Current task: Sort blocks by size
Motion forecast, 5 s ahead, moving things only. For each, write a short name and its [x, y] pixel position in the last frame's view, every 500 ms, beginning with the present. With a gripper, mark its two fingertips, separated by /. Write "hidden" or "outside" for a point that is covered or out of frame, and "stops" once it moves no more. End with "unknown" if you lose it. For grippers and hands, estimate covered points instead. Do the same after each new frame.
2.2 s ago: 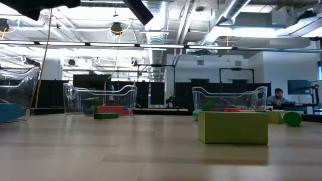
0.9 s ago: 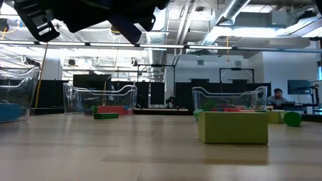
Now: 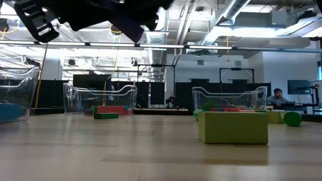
purple rectangular block: [127, 26] [116, 32] [116, 41] [110, 64] [105, 91] [105, 95] [105, 99] stops
robot's left gripper: [123, 11]/[117, 15] [117, 21]/[112, 25] [118, 35]/[118, 36] [112, 58]/[113, 59] [107, 86]/[108, 86] [107, 92]/[109, 93] [111, 79]/[114, 79] [134, 51]/[135, 50] [140, 44]/[137, 42] [138, 29]/[128, 27] [135, 33]/[124, 30]
robot's right gripper: [120, 10]/[120, 24] [158, 30]/[157, 43] [199, 22]/[187, 39] [236, 17]/[216, 30] [270, 20]/[245, 30] [280, 46]/[256, 48] [313, 50]/[287, 52] outside outside outside outside

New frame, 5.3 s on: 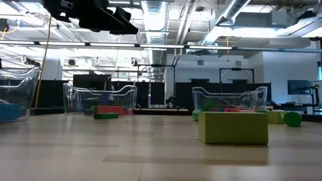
orange-yellow cylinder block: hidden hidden hidden hidden [283, 39] [232, 22] [187, 9] [173, 7] [170, 10] [169, 9] [165, 19]
robot's left gripper: [135, 31]/[124, 29] [135, 32]/[124, 29] [135, 30]/[124, 27] [142, 19]/[128, 14] [164, 20]/[149, 13] [181, 8]/outside [179, 17]/[168, 5] [176, 18]/[163, 5] [178, 20]/[166, 9] [176, 19]/[167, 11] [170, 30]/[161, 23]
robot's right gripper: outside outside outside outside [285, 23]/[275, 28] outside outside outside outside outside [173, 1]/[172, 7]

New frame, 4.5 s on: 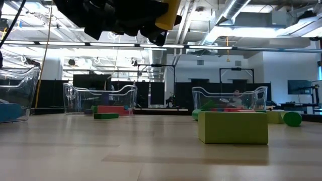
orange-yellow cylinder block: [169, 9] [165, 19] [135, 31] [73, 19] hidden hidden hidden hidden hidden hidden hidden
robot's left gripper: [176, 19]/[167, 11] [170, 30]/[161, 23] [142, 43]/[133, 38] [81, 26]/[70, 19] [14, 46]/outside outside outside outside outside outside [53, 18]/[26, 6]
robot's right gripper: outside [173, 1]/[172, 7] [189, 19]/[186, 22] [203, 35]/[199, 34] [206, 37]/[201, 35] [207, 37]/[202, 36] [211, 37]/[205, 37] [220, 23]/[209, 27] outside/[222, 5] [249, 3]/[228, 24] [250, 27]/[228, 46]

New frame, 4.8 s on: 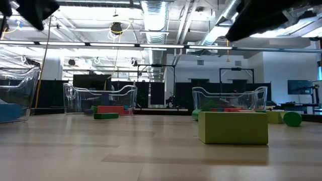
yellow-green rectangular block: [233, 128] [233, 128] [233, 128] [225, 119] [206, 98] [186, 77] [174, 50] [173, 30] [170, 29] [167, 27] [165, 22]
robot's left gripper: [40, 29]/[12, 18] [69, 17]/[45, 7] [83, 28]/[59, 22] [101, 43]/[81, 40] [117, 54]/[99, 52] [141, 43]/[128, 43] [154, 42]/[144, 44] [161, 30]/[154, 27] [162, 27]/[155, 24] [164, 25]/[160, 22] [165, 20]/[163, 20]
robot's right gripper: [247, 14]/[226, 36] [260, 97]/[237, 97] [270, 133]/[246, 119] [253, 142]/[237, 126] [244, 135]/[235, 126] [203, 108]/[201, 101] [184, 51]/[185, 51] [181, 34]/[184, 34] [177, 37]/[180, 36] [172, 31]/[175, 30] [170, 28]/[174, 29]

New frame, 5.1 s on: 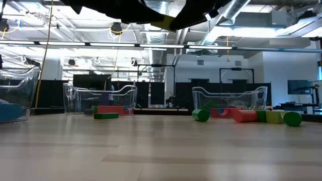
yellow-green rectangular block: [165, 22] [166, 15] [168, 8] [170, 2] [190, 25] [209, 48] [222, 67] [229, 82] [237, 97] [234, 103] [228, 108]
robot's left gripper: [165, 20]/[163, 20] [167, 10]/[166, 9] [169, 2]/outside outside [155, 3]/outside [127, 35]/[114, 29] [113, 28]/[93, 20] [109, 29]/[88, 21] [110, 29]/[89, 21] [112, 36]/[97, 32] [111, 65]/[101, 64]
robot's right gripper: [170, 28]/[174, 29] [168, 22]/[172, 21] [169, 7]/[173, 5] [173, 5]/[176, 4] [188, 19]/[191, 17] [210, 49]/[214, 48] [221, 68]/[225, 67] [231, 88]/[237, 88] [231, 93]/[238, 93] [226, 90]/[234, 91] [219, 84]/[226, 84]

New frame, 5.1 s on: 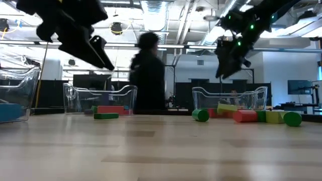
flat green block: [106, 116] [106, 116] [106, 116] [106, 116] [109, 115] [113, 115] [120, 109] [128, 95] [128, 77] [123, 57] [115, 50]
robot's left gripper: [113, 68]/[104, 67] [116, 69]/[109, 69] [120, 66]/[116, 65] [105, 94]/[109, 95] [105, 119]/[109, 122] [110, 120]/[110, 120] [127, 108]/[126, 109] [134, 94]/[133, 94] [132, 90]/[130, 90] [127, 61]/[126, 61] [116, 42]/[116, 42]
robot's right gripper: [216, 79]/[223, 80] [204, 56]/[209, 60] [202, 46]/[205, 52] [202, 46]/[204, 52] [202, 44]/[204, 50] [203, 42]/[204, 48] [204, 40]/[204, 46] [208, 30]/[208, 36] [218, 10]/[218, 16] [223, 5]/[223, 11] [223, 14]/[223, 20]

